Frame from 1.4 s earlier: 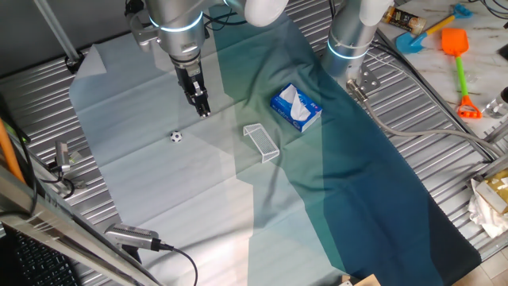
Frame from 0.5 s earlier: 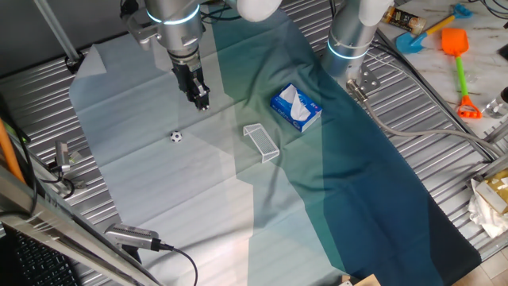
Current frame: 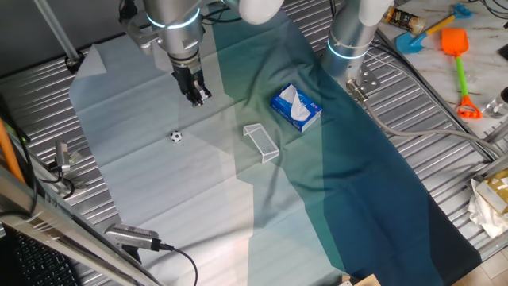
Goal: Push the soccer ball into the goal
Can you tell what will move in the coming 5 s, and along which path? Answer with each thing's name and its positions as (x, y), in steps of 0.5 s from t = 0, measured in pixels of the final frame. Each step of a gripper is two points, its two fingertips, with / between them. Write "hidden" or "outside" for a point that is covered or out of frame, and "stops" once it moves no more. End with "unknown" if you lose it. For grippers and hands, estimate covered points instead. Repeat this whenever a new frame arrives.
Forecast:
gripper: (198, 108)/(196, 105) (193, 106)/(193, 106) (169, 107)/(169, 107) (153, 118)/(153, 118) (154, 122)/(154, 122) (158, 126)/(158, 126) (161, 126)/(161, 126) stops

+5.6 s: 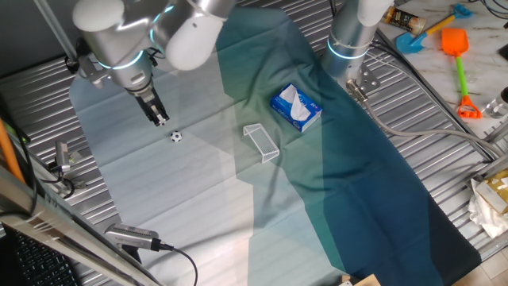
small soccer ball: (176, 137) (176, 137) (176, 137) (176, 137) (176, 137) (176, 137) (176, 137) (177, 137) (178, 139) (181, 143) (185, 147)
gripper: (163, 125)/(163, 125) (163, 125)/(163, 125) (162, 126)/(162, 126) (163, 125)/(163, 125) (160, 130)/(160, 130) (160, 132)/(160, 132) (165, 133)/(165, 133) (169, 134)/(169, 134) (175, 135)/(175, 135) (179, 137)/(179, 137) (184, 142)/(184, 142)

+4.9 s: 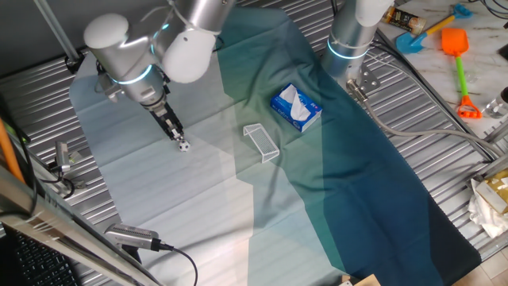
small soccer ball: (184, 146) (187, 150) (189, 152) (189, 152) (190, 152) (192, 152) (196, 152) (201, 152) (206, 153) (213, 152) (216, 150)
gripper: (183, 141)/(183, 141) (188, 144)/(188, 144) (193, 145)/(193, 145) (190, 144)/(190, 144) (180, 149)/(180, 149) (175, 153)/(175, 153) (184, 154)/(184, 154) (191, 155)/(191, 155) (196, 154)/(196, 154) (202, 155)/(202, 155) (204, 154)/(204, 154)

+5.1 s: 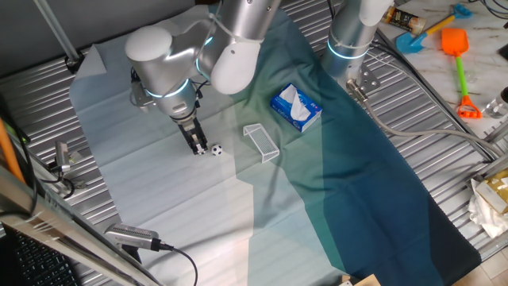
small soccer ball: (217, 149) (216, 150) (216, 150) (216, 150) (216, 150) (216, 150) (216, 150) (217, 149) (226, 145) (235, 141) (245, 140)
gripper: (204, 154)/(204, 154) (204, 154)/(204, 154) (204, 154)/(204, 154) (204, 154)/(204, 154) (204, 153)/(204, 153) (204, 153)/(204, 153) (204, 153)/(204, 153) (209, 153)/(209, 153) (217, 151)/(217, 151) (228, 148)/(228, 148) (237, 145)/(237, 145)

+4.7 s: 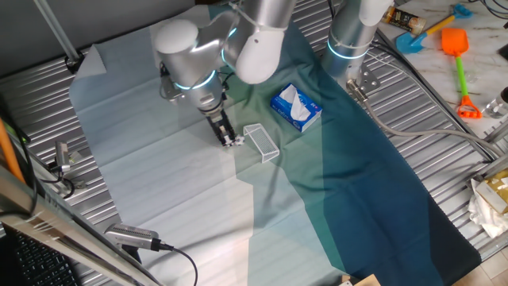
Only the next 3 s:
small soccer ball: (239, 140) (249, 139) (260, 139) (265, 142) stops

